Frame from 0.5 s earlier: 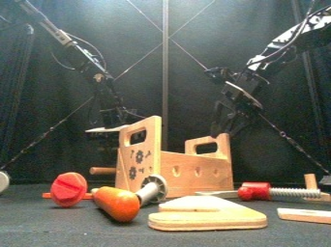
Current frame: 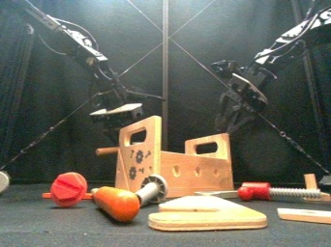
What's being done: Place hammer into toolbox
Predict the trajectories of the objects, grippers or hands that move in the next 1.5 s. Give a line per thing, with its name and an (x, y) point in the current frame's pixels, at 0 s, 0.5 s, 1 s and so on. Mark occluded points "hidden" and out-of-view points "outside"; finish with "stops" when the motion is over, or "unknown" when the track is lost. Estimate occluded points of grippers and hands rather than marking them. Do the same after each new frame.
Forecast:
wooden toy hammer: (126, 149) (156, 118) (177, 130) (184, 144)
robot's left gripper: (122, 142) (150, 109) (176, 118) (177, 133)
robot's right gripper: (229, 120) (239, 117) (244, 121) (245, 122)

